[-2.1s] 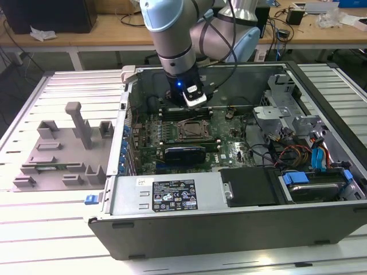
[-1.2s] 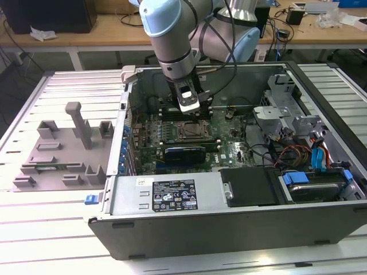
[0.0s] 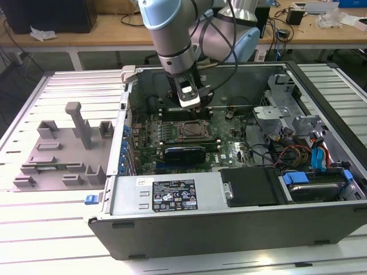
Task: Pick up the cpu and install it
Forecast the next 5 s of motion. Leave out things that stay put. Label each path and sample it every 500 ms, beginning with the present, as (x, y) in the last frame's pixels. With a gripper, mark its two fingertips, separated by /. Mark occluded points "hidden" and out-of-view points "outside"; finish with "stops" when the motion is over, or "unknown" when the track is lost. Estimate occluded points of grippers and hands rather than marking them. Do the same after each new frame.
gripper: (197, 118)/(197, 118) (197, 115)/(197, 115) (197, 115)/(197, 115) (198, 117)/(198, 117) (198, 119)/(198, 119) (198, 120)/(197, 120) (193, 121)/(193, 121) (189, 122)/(189, 122) stops

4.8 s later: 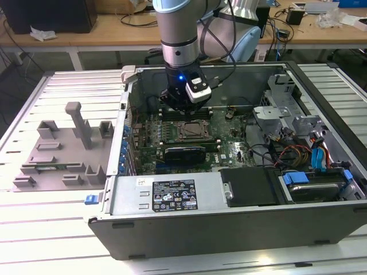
gripper: (189, 121)/(189, 121) (189, 121)/(189, 121) (187, 121)/(187, 121) (188, 121)/(188, 121) (191, 121)/(190, 121) (192, 121)/(192, 121) (192, 123)/(192, 123) (192, 126)/(192, 126) stops

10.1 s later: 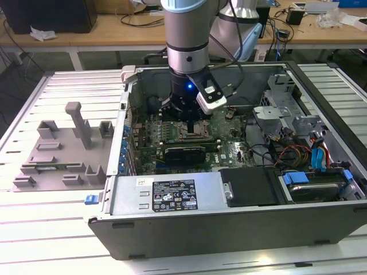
gripper: (191, 132)/(191, 132) (190, 134)/(189, 134) (186, 136)/(186, 136) stops

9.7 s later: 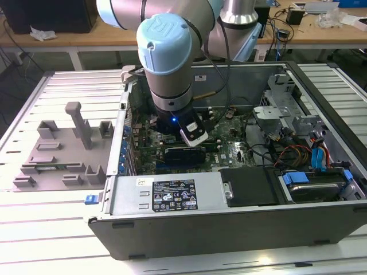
gripper: (180, 139)/(180, 139) (180, 139)/(179, 139) (180, 139)/(179, 139) (180, 138)/(179, 138) (180, 133)/(179, 133) (180, 134)/(180, 134) (184, 134)/(184, 134) (189, 133)/(189, 133) (191, 131)/(191, 131) (193, 127)/(192, 127) (194, 125)/(194, 125)

